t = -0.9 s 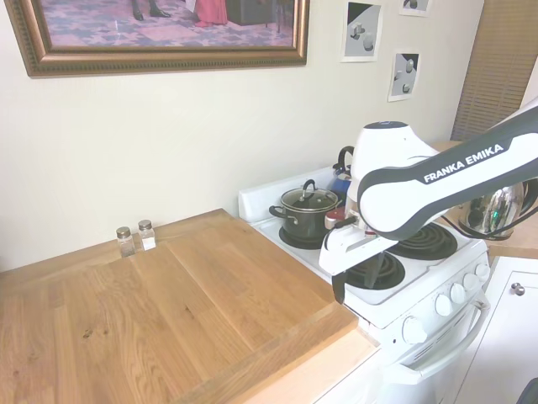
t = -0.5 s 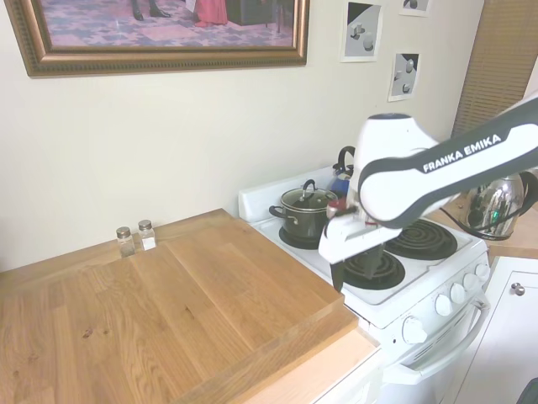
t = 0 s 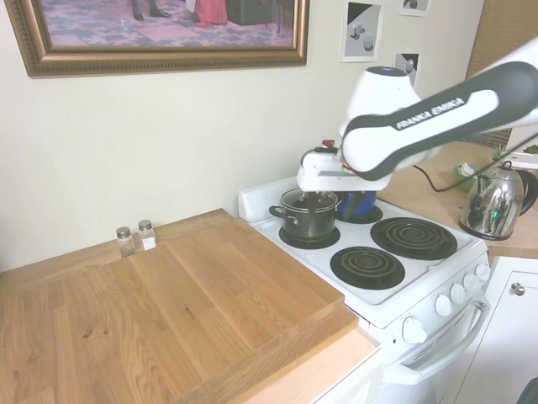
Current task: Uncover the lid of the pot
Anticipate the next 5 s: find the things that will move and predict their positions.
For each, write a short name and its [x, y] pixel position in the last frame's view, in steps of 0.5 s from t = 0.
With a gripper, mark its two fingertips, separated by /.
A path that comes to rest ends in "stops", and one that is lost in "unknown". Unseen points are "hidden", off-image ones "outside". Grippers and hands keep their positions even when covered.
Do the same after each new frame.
glass pot lid with black handle: [309, 198] [309, 198] [309, 198] [309, 198] [309, 198] [309, 196] [310, 188] [309, 165] [273, 189] [261, 261] [251, 297]
robot gripper: [312, 215]/[346, 219] [293, 185]/[324, 189] [293, 184]/[322, 189] [297, 185]/[316, 188] [302, 185]/[312, 186] [306, 186]/[310, 186] [310, 178]/[313, 178] [308, 152]/[312, 153] [270, 173]/[275, 173] [255, 246]/[261, 245] [243, 283]/[250, 282]

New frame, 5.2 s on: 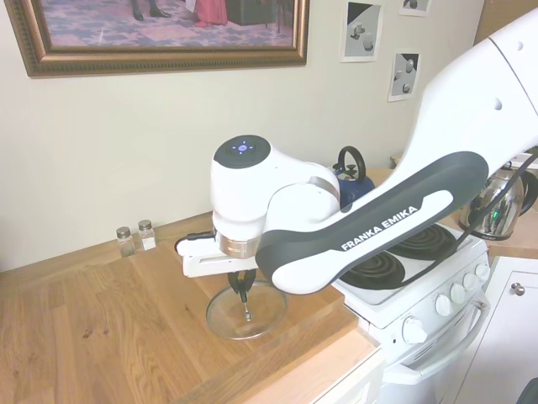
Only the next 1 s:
glass pot lid with black handle: [246, 308] [240, 320] [240, 320]
robot gripper: [239, 294]/[245, 292] [235, 306]/[243, 305] [235, 306]/[244, 305]

